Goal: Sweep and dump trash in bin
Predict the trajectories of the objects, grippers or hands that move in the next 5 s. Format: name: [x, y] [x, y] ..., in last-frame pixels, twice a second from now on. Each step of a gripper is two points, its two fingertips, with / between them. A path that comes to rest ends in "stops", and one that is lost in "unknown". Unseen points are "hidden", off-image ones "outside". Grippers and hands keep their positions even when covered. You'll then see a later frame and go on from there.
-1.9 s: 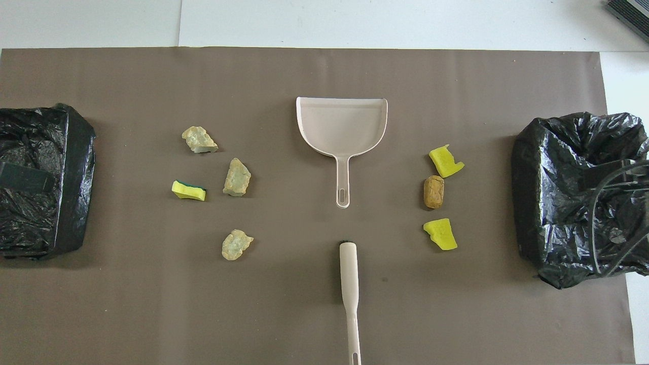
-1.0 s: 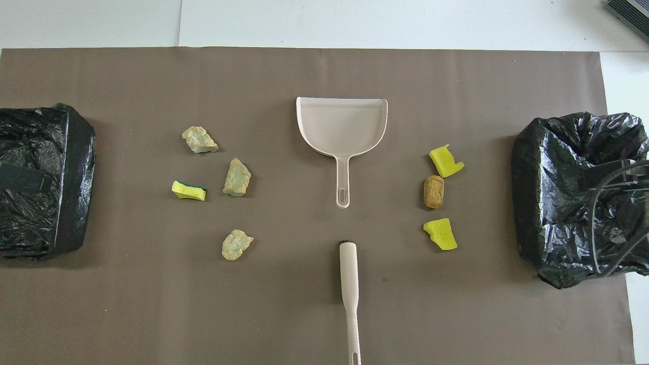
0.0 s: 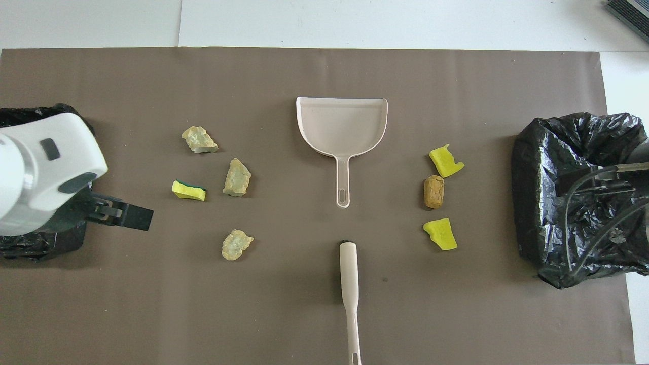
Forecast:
beige dustpan: [342, 135] [342, 135] [342, 135] [342, 135] [342, 135] [342, 137] [358, 127] [387, 127] [373, 189] [341, 204] [331, 206]
beige hand brush: [351, 300] [351, 300] [351, 300] [351, 300] [351, 300] [349, 296] [319, 272] [260, 235] [186, 238] [166, 269] [209, 268]
left gripper: [91, 172]/[73, 197] [211, 215]/[188, 233] [330, 302]/[304, 308] [366, 339]/[341, 342] [360, 338]/[346, 339] [355, 331]/[344, 331] [326, 305]/[315, 305] [266, 267]/[255, 267] [196, 270]/[185, 272] [186, 297]/[176, 302] [230, 293]/[220, 299]
right gripper: outside [600, 142]/[612, 164] [443, 146]/[465, 154] [340, 165]/[364, 165] [335, 177]/[353, 177] [340, 179]/[351, 179] [376, 171]/[386, 166] [427, 164]/[435, 155] [417, 209]/[421, 199] [381, 225]/[385, 215] [371, 227]/[375, 217]

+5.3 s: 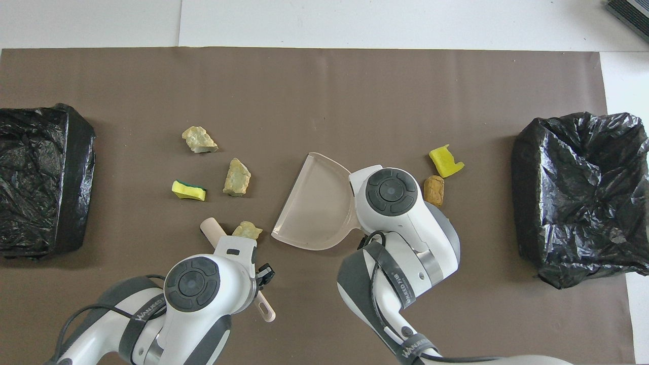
beige dustpan: [326, 207] [331, 211] [342, 215] stops
beige hand brush: [236, 268] [260, 243] [280, 248] [308, 243] [298, 225] [208, 188] [149, 174] [172, 167] [204, 180] [235, 200] [275, 226]
pale bread chunk: [200, 140] [200, 140] [200, 140] [200, 140] [200, 140] [200, 140] [200, 140] [206, 143] [245, 155] [283, 167] [346, 193]
oblong pale bread chunk: [236, 177] [243, 173] [243, 173] [243, 173] [243, 173] [243, 173] [243, 173] [246, 174] [266, 180] [283, 195] [329, 233]
rounded bread chunk with striped crust: [245, 235] [278, 208] [309, 212] [340, 220] [338, 221] [338, 221] [337, 219] [337, 219] [337, 219] [340, 222] [350, 228]
left gripper: [258, 290]/[248, 297] [270, 274]/[260, 276] [278, 281]/[268, 278] [300, 275]/[290, 271] [288, 259]/[278, 254] [201, 221]/[190, 217] [145, 205]/[134, 202] [166, 197]/[156, 193] [194, 208]/[185, 201] [226, 227]/[217, 221] [263, 256]/[254, 250]
right gripper: [365, 228]/[369, 218] [370, 232]/[374, 222] [378, 240]/[383, 230] stops

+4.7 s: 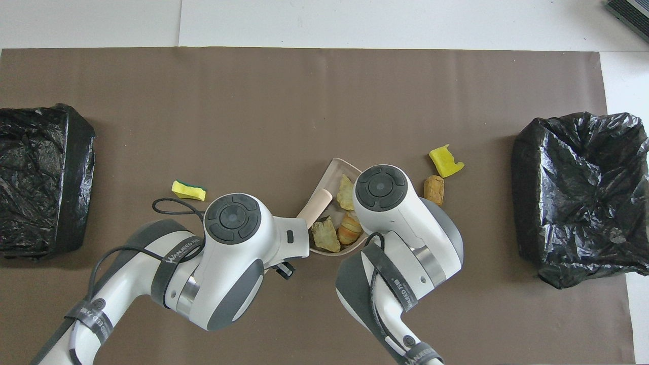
beige dustpan: [340, 214] [340, 214] [337, 217] [331, 227] [325, 239] [324, 242] [326, 242] [327, 243] [335, 243] [353, 234] [407, 200]
beige hand brush: [295, 238] [266, 220] [190, 222] [150, 236] [162, 217] [189, 222] [231, 242] [268, 261] [271, 258] [268, 254] [271, 259]
pale bread chunk: [347, 193] [346, 194] [341, 195] [333, 204] [326, 215] [325, 219] [328, 219] [330, 220] [338, 220] [355, 211] [409, 176]
oblong pale bread chunk: [326, 235] [331, 233] [330, 236] [326, 246] [321, 259] [320, 262] [320, 262] [322, 263] [331, 262] [348, 253] [398, 222]
rounded bread chunk with striped crust: [349, 229] [351, 227] [348, 228] [344, 237] [338, 249] [336, 253] [337, 254] [338, 255] [348, 253] [365, 244] [418, 213]
yellow and green sponge piece: [189, 191] hidden [189, 191] [189, 191] [193, 191] [219, 195] [267, 213] [305, 236] [322, 241] [338, 232] [388, 199]
left gripper: [284, 266]/[275, 260] [253, 251]/[244, 245] [188, 256]/[177, 254] [159, 266]/[148, 268] [170, 247]/[159, 248] [188, 252]/[178, 251] [221, 271]/[212, 266] [256, 289]/[247, 283] [261, 288]/[251, 284] [260, 287]/[250, 283] [271, 293]/[260, 292]
right gripper: [374, 240]/[379, 231] [374, 240]/[379, 231] [376, 239]/[380, 229] [371, 243]/[374, 233] [365, 255]/[368, 245] [363, 260]/[366, 250] [364, 262]/[368, 252] [364, 263]/[368, 252] [375, 261]/[378, 251] [397, 254]/[400, 244] [460, 228]/[463, 218]

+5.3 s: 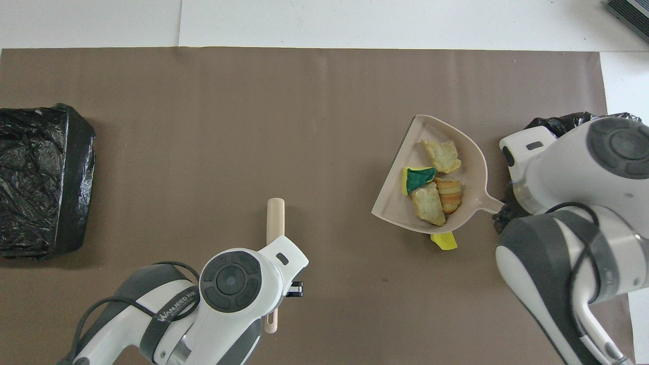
beige dustpan: [440, 179] [628, 187] [613, 194] [618, 201] [643, 207] [625, 194] [562, 169] [436, 138] [345, 124] [323, 131] [316, 137]
beige hand brush: [274, 263] [331, 327] stops
pale bread chunk: [441, 155] [627, 163] [590, 169] [559, 179] [563, 181] hidden hidden [563, 181] stops
oblong pale bread chunk: [428, 204] [625, 214] [597, 224] [566, 239] [567, 240] [567, 240] hidden [567, 240] stops
rounded bread chunk with striped crust: [449, 195] [643, 199] [613, 194] [579, 205] [582, 206] hidden hidden [582, 206] stops
yellow and green sponge piece: [418, 179] [608, 193] [572, 200] [557, 205] [562, 206] hidden [562, 206] stops
left gripper: [278, 297]/[267, 297] [339, 360]/[328, 362] [343, 360]/[329, 362] [347, 342]/[321, 347] [311, 248]/[287, 260] [227, 179]/[205, 198] [103, 152]/[86, 175] outside outside outside outside
right gripper: [498, 212]/[502, 202] outside outside outside outside outside [574, 205]/[582, 196] [459, 188]/[469, 183] [344, 173]/[355, 172] [318, 176]/[329, 176] [308, 179]/[327, 179]

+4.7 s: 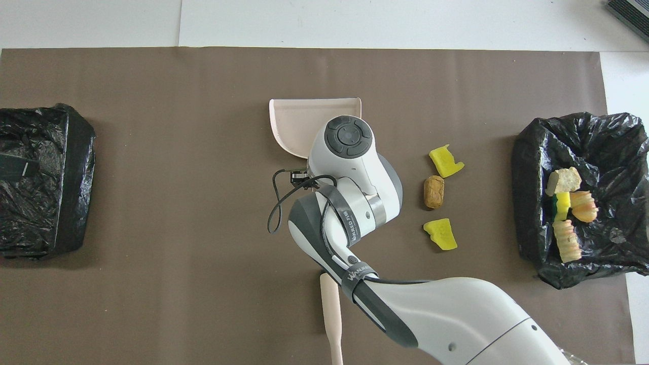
beige hand brush: [334, 326] [334, 326] [334, 326] [333, 326] [333, 326] [333, 324] [354, 299] [376, 274] [460, 186] [480, 170] [447, 195]
L-shaped yellow sponge scrap: [445, 161] [445, 161] [445, 161] [445, 161] [445, 161] [445, 161] [445, 161] [445, 161] [445, 161] [445, 161] [426, 170]
left gripper: outside outside outside outside outside [329, 173]/[305, 176] [326, 176]/[308, 178] [323, 179]/[311, 179] [318, 173]/[307, 172] [306, 169]/[295, 165] [284, 179]/[276, 171]
right gripper: [311, 179]/[322, 179] [316, 205]/[338, 205] [336, 275]/[361, 275] [330, 301]/[354, 300] [329, 339]/[349, 337] [332, 357]/[344, 355] [355, 333]/[366, 330] [378, 308]/[389, 306] [464, 220]/[475, 217] [486, 202]/[496, 198] [451, 226]/[462, 223]

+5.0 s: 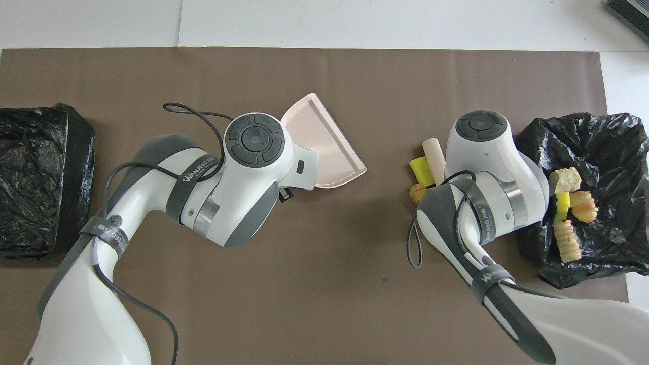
beige dustpan: [312, 149] [310, 190] [312, 197] [315, 207] [315, 206] [313, 204] [312, 202] [311, 202] [299, 208] [290, 231] [289, 245]
beige hand brush: [446, 196] [485, 209] [473, 223] [390, 239] [370, 239] [414, 201] [381, 205] [362, 221] [403, 255] [376, 272] [341, 271]
L-shaped yellow sponge scrap: [425, 170] [422, 176] [417, 176] [382, 173] [355, 181] [339, 170] [329, 172] [315, 179] [308, 183] [300, 205] [296, 217]
small brown bread roll: [422, 197] [419, 205] [411, 205] [360, 209] [329, 210] [321, 206] [321, 205] [318, 207] [305, 213] [295, 235] [283, 249]
yellow sponge scrap: hidden [440, 233] [431, 235] [374, 248] [363, 258] [363, 259] [363, 259] [363, 259] [361, 259] [348, 261] [316, 257]
left gripper: [283, 179]/[276, 171] [269, 201]/[267, 191] [270, 207]/[268, 197] [273, 215]/[272, 205] [273, 215]/[272, 205] [272, 216]/[270, 206] [272, 215]/[270, 205] [270, 214]/[268, 204] [257, 212]/[257, 202] [248, 234]/[248, 223] [246, 247]/[246, 236]
right gripper: [450, 227]/[460, 224] [487, 241]/[498, 238] [474, 254]/[485, 252] [390, 271]/[401, 269] [373, 271]/[384, 269] [422, 235]/[433, 231] [388, 235]/[398, 231] [368, 251]/[378, 248] [401, 290]/[412, 289] [372, 304]/[383, 303] [335, 303]/[347, 303]

